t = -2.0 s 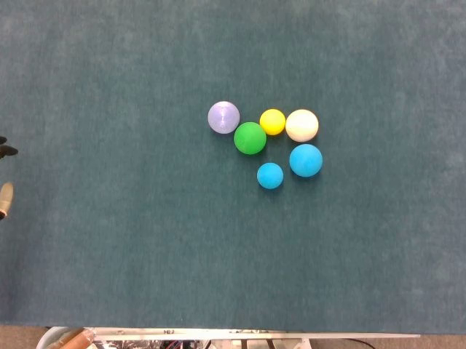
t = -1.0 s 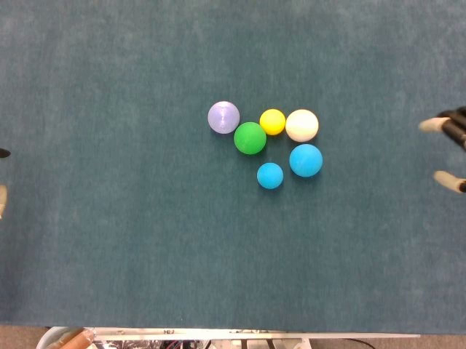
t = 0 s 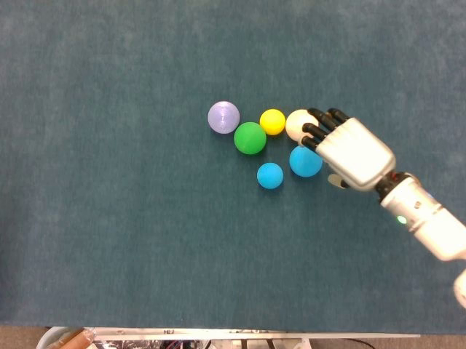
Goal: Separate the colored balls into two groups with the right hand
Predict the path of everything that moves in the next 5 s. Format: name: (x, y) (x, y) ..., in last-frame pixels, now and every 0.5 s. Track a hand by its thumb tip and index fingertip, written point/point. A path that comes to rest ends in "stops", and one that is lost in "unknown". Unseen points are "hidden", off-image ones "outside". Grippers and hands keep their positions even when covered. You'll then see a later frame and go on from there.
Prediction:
large blue ball: (306, 161) (306, 161) (306, 161) (307, 163) (332, 157) (368, 145) (362, 142) hidden (358, 135) (361, 139) (362, 140)
right robot hand: (331, 178)/(302, 144) (323, 174)/(293, 141) (321, 173)/(289, 143) (320, 174)/(289, 146) (347, 170)/(318, 139) (382, 160)/(356, 124) (366, 160)/(340, 124) (341, 167)/(314, 133) (305, 184)/(271, 160) (289, 187)/(254, 168) (280, 186)/(247, 172)

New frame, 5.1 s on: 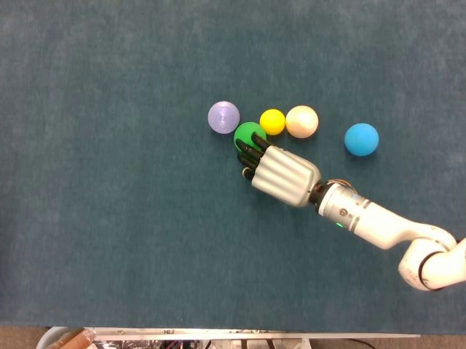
small blue ball: hidden hidden hidden hidden hidden (205, 179) (211, 180) (216, 181) stops
cream ball: (301, 121) (301, 121) (301, 121) (301, 121) (301, 121) (301, 121) (301, 121) (301, 121) (302, 123) (308, 125) (331, 116)
right robot hand: (278, 186)/(246, 173) (275, 185)/(248, 174) (249, 184)/(220, 171) (220, 186)/(191, 174) (223, 182)/(190, 164) (250, 170)/(214, 139) (321, 143)/(286, 99) (328, 144)/(298, 100) (322, 142)/(292, 102) (322, 136)/(298, 102) (344, 128)/(323, 92)

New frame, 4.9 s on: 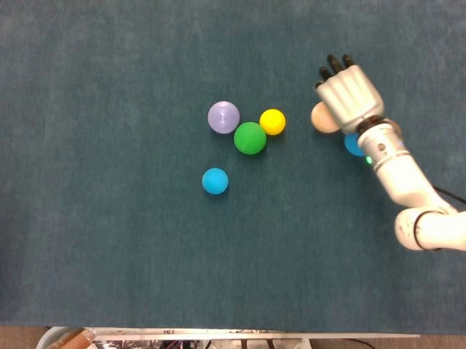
cream ball: (327, 117) (345, 113) (328, 106) hidden (309, 105) stops
right robot hand: (340, 129)/(320, 94) (358, 125)/(339, 87) (346, 128)/(322, 82) (302, 140)/(273, 99) (279, 152)/(241, 118) (270, 154)/(232, 126) (267, 154)/(231, 129) (270, 154)/(237, 129) (279, 155)/(244, 127) (275, 155)/(239, 126) (277, 155)/(243, 128)

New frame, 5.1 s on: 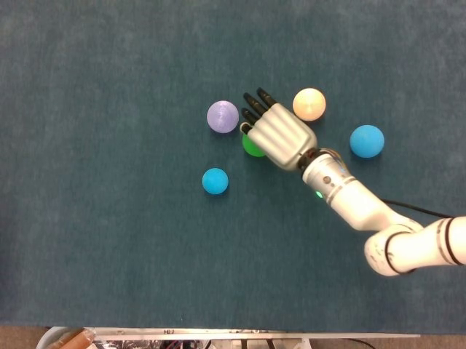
green ball: (258, 141) (274, 145) (276, 145) (275, 145) hidden (308, 154) (329, 163) (336, 159) (335, 153) stops
right robot hand: (278, 156)/(244, 129) (311, 156)/(277, 126) (298, 159)/(261, 127) (287, 161)/(250, 133) (293, 161)/(259, 136) (322, 167)/(286, 141) (342, 176)/(306, 149) (351, 176)/(315, 147) (341, 164)/(307, 129) (319, 151)/(286, 110) (299, 142)/(266, 98)

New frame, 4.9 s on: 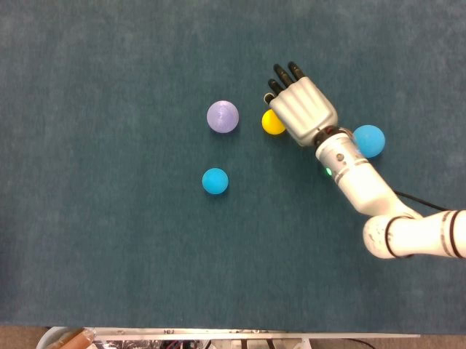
yellow ball: (275, 121) (275, 121) (275, 124) (272, 130) (259, 145) (248, 161) (239, 156) stops
right robot hand: (301, 142)/(267, 98) (292, 138)/(262, 98) (286, 136)/(261, 102) (282, 140)/(258, 110) (271, 153)/(244, 125) (260, 170)/(228, 141) (252, 170)/(211, 132) (249, 151)/(207, 109) (244, 137)/(207, 90) (236, 133)/(202, 95) (235, 131)/(206, 95)

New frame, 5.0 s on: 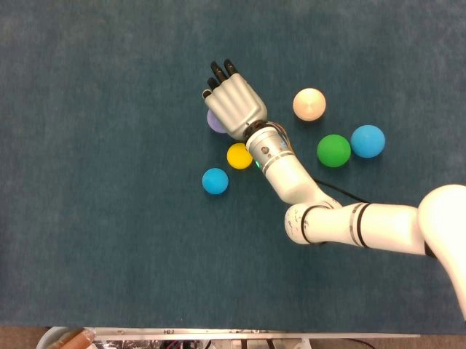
purple ball: (223, 117) (230, 122) (258, 119) (302, 107) (313, 120) (302, 130) (294, 137) stops
right robot hand: (235, 131)/(206, 95) (242, 134)/(213, 99) (271, 132)/(243, 94) (319, 124)/(292, 78) (329, 135)/(302, 90) (320, 143)/(290, 100) (316, 142)/(286, 99) (305, 153)/(274, 111) (286, 181)/(249, 145) (287, 186)/(249, 151) (282, 189)/(245, 155)

